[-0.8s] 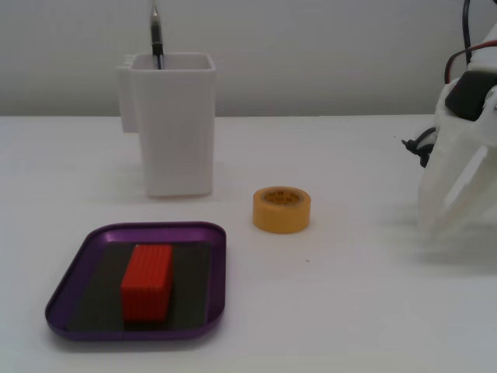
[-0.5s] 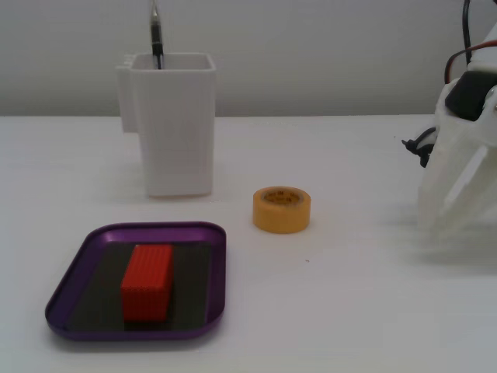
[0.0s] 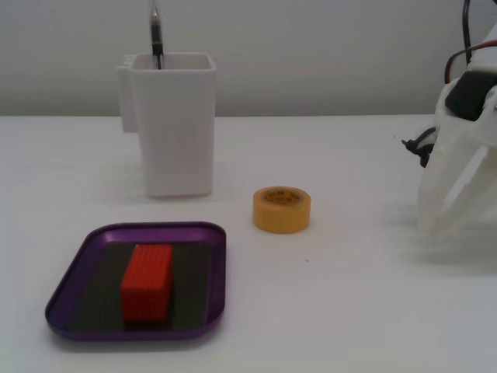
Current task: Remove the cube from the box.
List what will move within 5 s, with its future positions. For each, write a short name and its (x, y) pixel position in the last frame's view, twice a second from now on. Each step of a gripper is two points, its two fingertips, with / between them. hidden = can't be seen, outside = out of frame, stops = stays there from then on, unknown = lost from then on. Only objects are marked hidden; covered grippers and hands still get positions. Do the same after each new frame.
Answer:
red block: (148, 283) (148, 283) (148, 283) (148, 283) (148, 283) (148, 283) (148, 283) (152, 275) (169, 106) (257, 139) (263, 177)
white robot gripper: (422, 228)/(433, 237) (415, 220)/(426, 231) (386, 171)/(397, 184) (352, 112)/(364, 127) (167, 141)/(249, 170) (106, 234)/(193, 256) (111, 276)/(185, 290) (120, 288)/(173, 298) (131, 123)/(193, 134) (226, 159)/(283, 162) (234, 197)/(290, 201)

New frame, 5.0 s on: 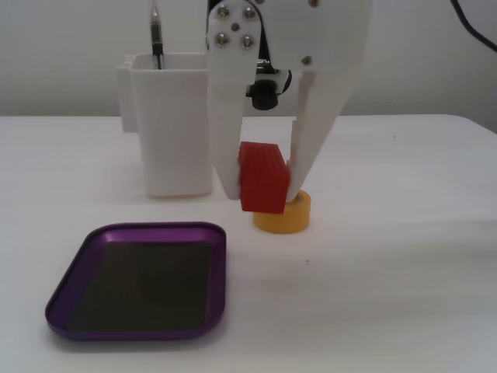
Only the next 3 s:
red block: (263, 177) (276, 209) (289, 240) (298, 267) (290, 275) (287, 277) (287, 277)
white robot gripper: (234, 197)/(290, 201) (247, 227)/(301, 228) (260, 257)/(313, 255) (269, 250)/(327, 246) (262, 95)/(351, 96) (324, 96)/(393, 119) (374, 175)/(422, 208)

